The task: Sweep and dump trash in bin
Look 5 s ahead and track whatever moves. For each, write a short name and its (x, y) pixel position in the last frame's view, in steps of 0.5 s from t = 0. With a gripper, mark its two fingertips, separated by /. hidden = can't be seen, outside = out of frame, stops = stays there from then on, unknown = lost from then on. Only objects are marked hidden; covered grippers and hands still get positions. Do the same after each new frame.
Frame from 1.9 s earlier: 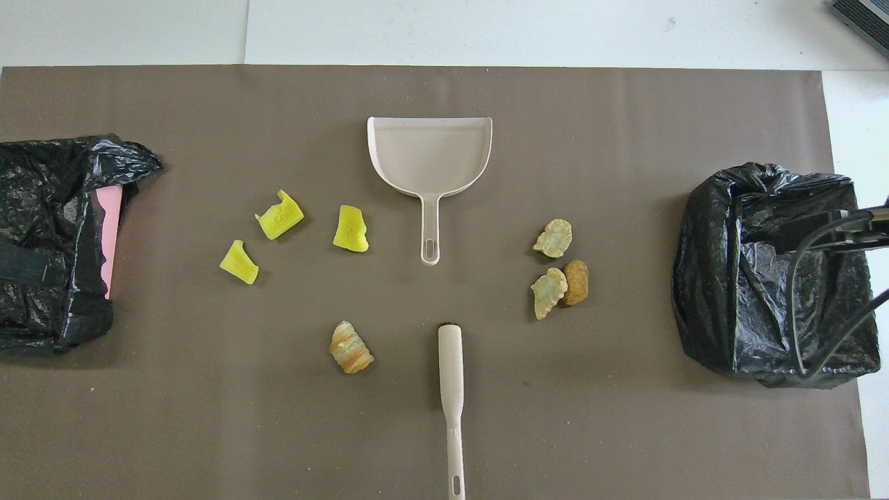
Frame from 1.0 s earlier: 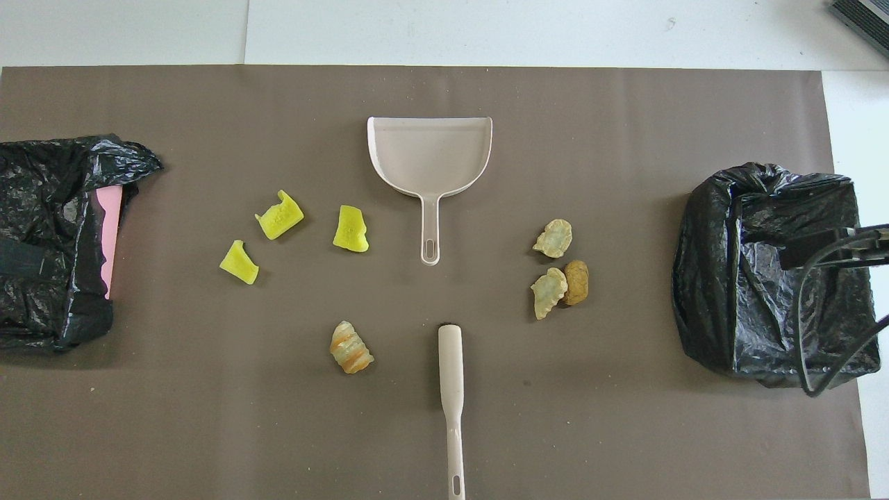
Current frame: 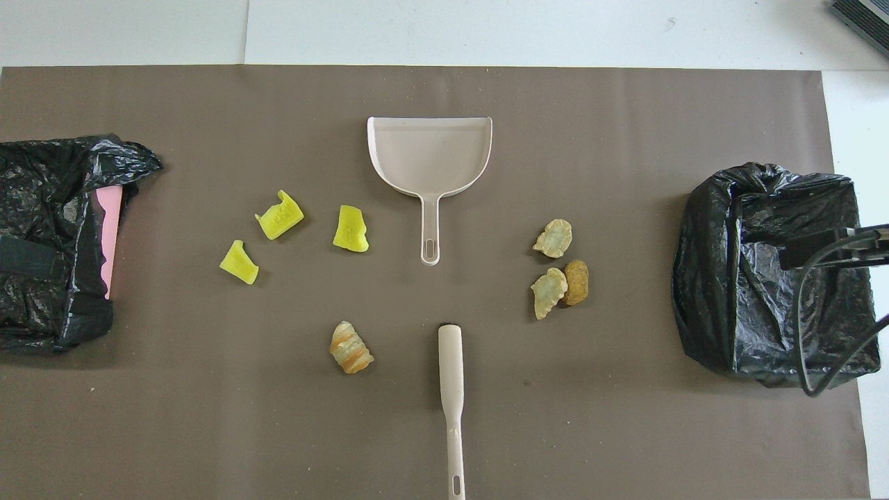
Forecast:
robot's left gripper: (52, 270)/outside (42, 267)/outside (50, 268)/outside (181, 295)/(101, 291) (315, 339)/(247, 333) (421, 400)/(360, 399) (476, 432)/(421, 433) (475, 444)/(422, 443) (474, 446)/(421, 444) (457, 445)/(436, 444) (445, 450)/(431, 449)

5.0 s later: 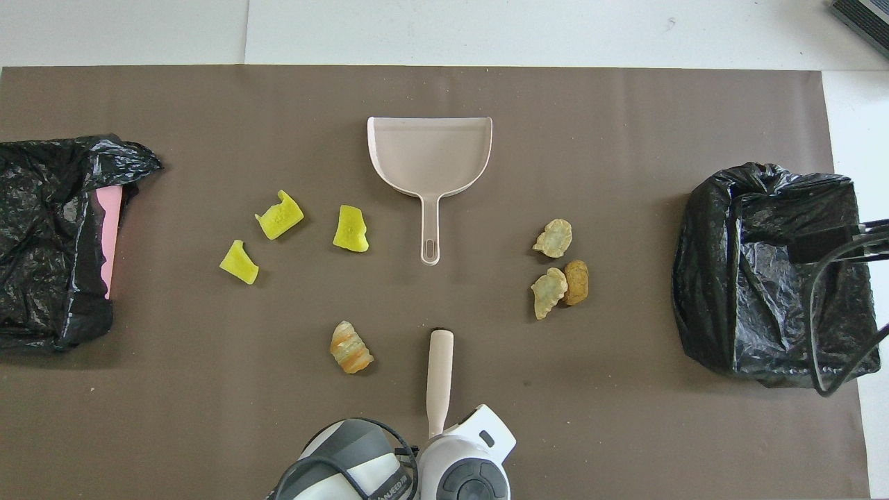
beige dustpan: (429, 183) (429, 183) (429, 183) (429, 183) (429, 183) (429, 183) (429, 181) (431, 159) (453, 173) (471, 238) (460, 286)
beige hand brush: (436, 417) (374, 391) (293, 363) (222, 341) (221, 314) (253, 301) (299, 305) (269, 276) (233, 242) (208, 216) (230, 217)
yellow sponge scrap: (279, 215) (279, 215) (279, 215) (279, 215) (279, 215) (283, 214) (311, 204) (306, 186) (301, 181) (294, 186) (308, 193)
yellow sponge scrap: (239, 262) (239, 262) (239, 262) (239, 262) (242, 262) (275, 263) (332, 271) stops
robot's left gripper: (443, 450)/(429, 450) (396, 437)/(380, 438) (311, 392)/(294, 397) (239, 364)/(224, 373) (247, 334)/(234, 342) (268, 327)/(254, 331) (307, 336)/(293, 336) (269, 306)/(254, 304) (228, 275)/(213, 272) (191, 250)/(177, 244) (209, 241)/(196, 235)
robot's right gripper: (878, 244)/(795, 252) (877, 244)/(793, 252) (745, 214)/(671, 232) (545, 209)/(489, 216) (469, 232)/(419, 237) (461, 232)/(411, 237) (445, 228)/(419, 230) (453, 211)/(436, 212) (512, 214)/(496, 224) (553, 258)/(548, 275) (528, 283)/(527, 301)

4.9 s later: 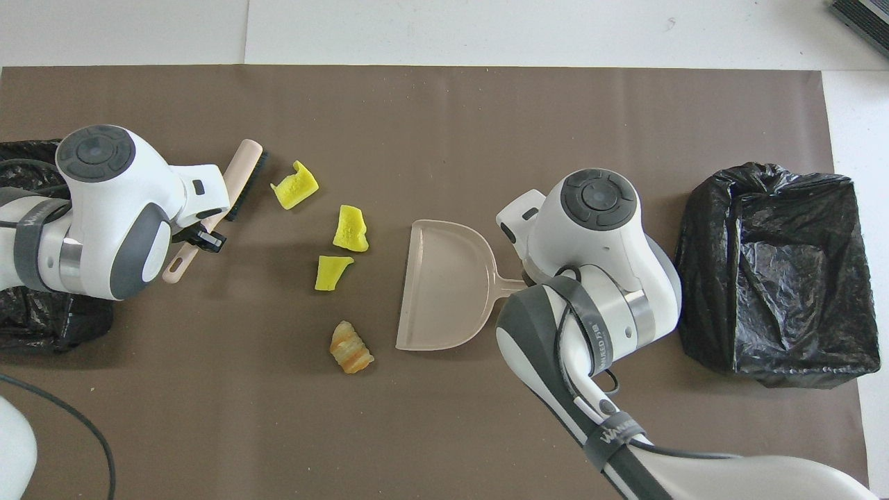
beige hand brush: (214, 211) (292, 241) (371, 272) (360, 301) (305, 368) (337, 407) (356, 411) (406, 393) (416, 377) (353, 350) (300, 327)
yellow sponge scrap: (294, 186) (359, 220) (424, 254) (436, 268) (438, 272) (438, 272) (438, 272) (447, 262) stops
yellow sponge scrap: (350, 229) (375, 262) (400, 294) (408, 309) (408, 312) (408, 312) (408, 312) (444, 300) (464, 292) stops
orange-striped pastry: (351, 347) (351, 347) (351, 347) (351, 347) (351, 347) (351, 347) (351, 347) (401, 320) (431, 295) (432, 288) (431, 287)
robot's left gripper: (202, 242)/(189, 235) (270, 253)/(259, 245) (345, 305)/(335, 296) (325, 342)/(312, 334) (306, 410)/(289, 412) (361, 438)/(348, 449) (401, 410)/(391, 422) (435, 405)/(422, 413) (446, 409)/(432, 413) (358, 382)/(342, 383) (265, 345)/(250, 344)

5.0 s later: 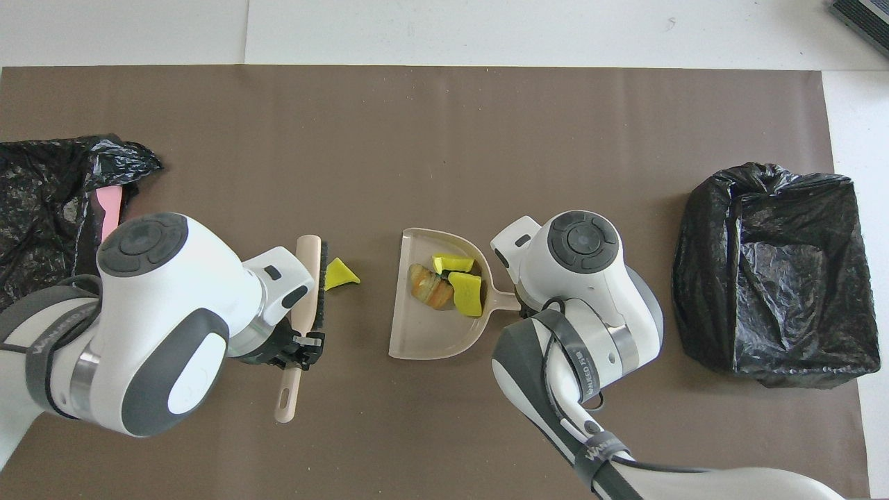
beige dustpan: (453, 293) (453, 293) (453, 293) (453, 293) (453, 293) (456, 291) (539, 245) (701, 209) (826, 238) (868, 274) (866, 286)
beige hand brush: (301, 328) (282, 309) (348, 341) (388, 374) (378, 398) (378, 415) (403, 438) (428, 458) (426, 458) (426, 457) (435, 454)
yellow sponge scrap: (453, 264) (453, 264) (453, 264) (456, 265) (454, 264) (454, 262) (539, 216) (702, 180) (827, 209) (848, 246) (789, 274)
yellow sponge scrap: (465, 293) (465, 293) (465, 293) (472, 292) (472, 291) (473, 289) (559, 248) (724, 217) (849, 244) (877, 275) (828, 298)
yellow sponge scrap: (335, 275) (335, 275) (393, 305) (443, 326) (451, 331) (453, 330) (529, 288) (679, 258) (800, 288) (839, 325) (825, 347)
orange-striped pastry: (431, 287) (431, 287) (431, 287) (442, 293) (439, 298) (439, 296) (519, 252) (674, 217) (797, 246) (830, 286) (799, 317)
robot's left gripper: (265, 346)/(249, 346) (292, 351)/(279, 346) (371, 389)/(358, 383) (397, 409)/(383, 404) (376, 427)/(361, 425) (397, 461)/(381, 462) (428, 483)/(412, 486) outside outside (436, 499)/outside (445, 495)/(409, 498)
robot's right gripper: (527, 295)/(526, 312) (527, 295)/(526, 312) (527, 295)/(526, 312) (527, 295)/(526, 312) (527, 295)/(526, 312) (539, 284)/(538, 301) (646, 241)/(642, 259) (800, 237)/(794, 256) outside outside outside

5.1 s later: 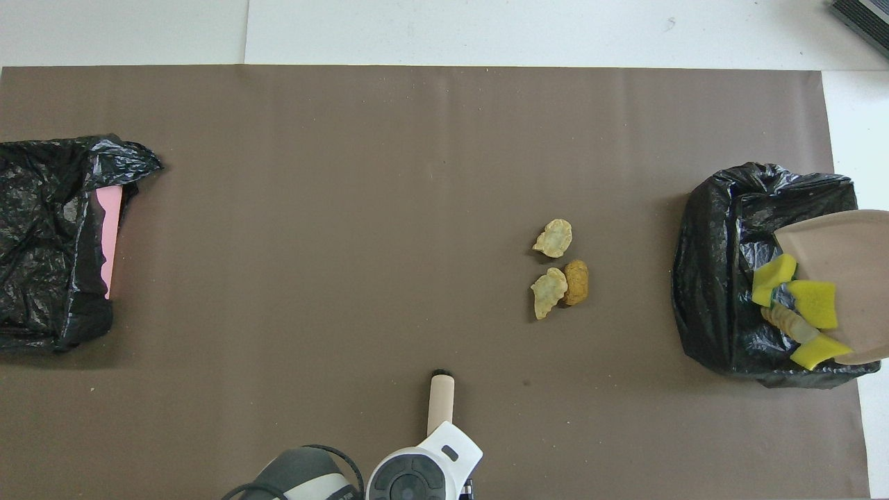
beige dustpan: (864, 287) (869, 281) (880, 278) (876, 280) (701, 195) (611, 175) (510, 188) (434, 205) (422, 213) (427, 223) (428, 225)
yellow sponge scrap: (772, 279) (774, 260) (790, 257) (790, 257) hidden hidden (790, 257) stops
robot's left gripper: (445, 488)/(408, 491) (396, 400)/(331, 411) (277, 320)/(204, 326) (204, 260)/(125, 267) (130, 256)/(45, 255) (84, 251)/outside (65, 257)/outside stops
robot's right gripper: outside outside outside outside (813, 240)/(796, 258) (607, 254)/(587, 262) (487, 252)/(468, 252) (430, 260)/(412, 260) (435, 273)/(418, 272) (451, 270)/(406, 268) (499, 307)/(436, 308)

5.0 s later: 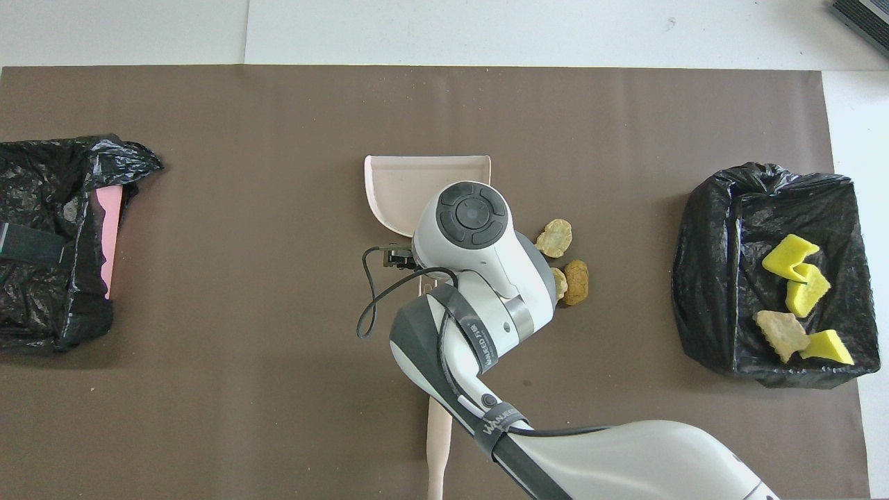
beige dustpan: (428, 225) (428, 225) (428, 225) (428, 225) (428, 225) (428, 225) (427, 223) (414, 211) (393, 237) (387, 259) (400, 284)
beige hand brush: (438, 450) (438, 450) (438, 450) (438, 450) (439, 452) (451, 456) (516, 443) (592, 391) (613, 352) (613, 331) (572, 335)
pale dumpling-like scrap: (549, 292) (549, 292) (549, 292) (549, 292) (549, 292) (549, 292) (549, 292) (549, 292) (549, 292) (548, 292) (510, 295)
brown nugget: (575, 282) (575, 282) (575, 282) (575, 282) (575, 282) (575, 282) (575, 282) (575, 282) (575, 282) (574, 282) (539, 288)
robot's left gripper: (65, 260)/outside (62, 260)/outside (209, 249)/(135, 244) (363, 243)/(303, 242) (434, 256)/(380, 257) (458, 269)/(407, 272) (439, 267)/(408, 266) (403, 259)/(387, 255) (332, 280)/(321, 267) (328, 306)/(323, 290) (338, 324)/(334, 306)
robot's right gripper: (495, 300)/(433, 300) (489, 427)/(428, 424) (466, 485)/(412, 478) (459, 496)/(407, 487) (443, 494)/(422, 490) (452, 498)/(437, 496) (522, 490)/(506, 488) (604, 423)/(588, 422) (664, 366)/(648, 368) (609, 352)/(595, 354) (578, 355)/(564, 357)

